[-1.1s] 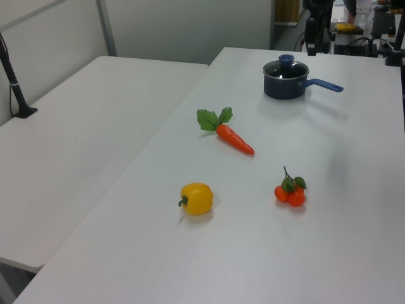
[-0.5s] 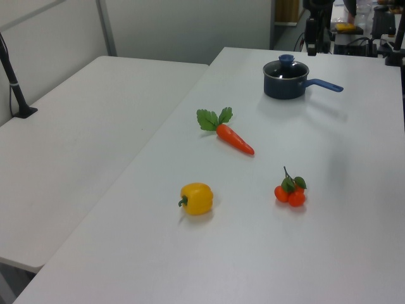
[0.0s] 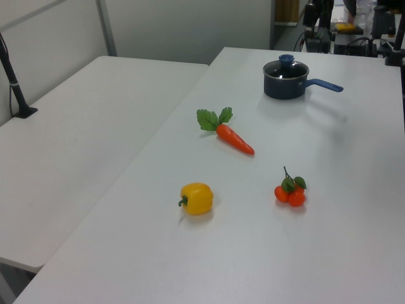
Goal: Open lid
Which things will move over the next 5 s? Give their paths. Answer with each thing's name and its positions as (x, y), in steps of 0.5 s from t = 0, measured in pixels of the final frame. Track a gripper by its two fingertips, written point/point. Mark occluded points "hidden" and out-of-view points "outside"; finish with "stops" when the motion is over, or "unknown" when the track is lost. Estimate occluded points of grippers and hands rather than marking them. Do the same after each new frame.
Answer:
glass lid with blue knob: (286, 68) (286, 68) (286, 68) (286, 68) (287, 68) (286, 66) (282, 65) (282, 93) (288, 126) (289, 137) (289, 140)
gripper: (323, 28)/(311, 39) (314, 38)/(297, 46) (305, 50)/(286, 56) (299, 56)/(280, 61) (295, 60)/(281, 63) (294, 59)/(281, 62) (289, 53)/(277, 57) (289, 78)/(278, 84) (294, 115)/(286, 124) (296, 125)/(288, 135) (298, 97)/(286, 111)

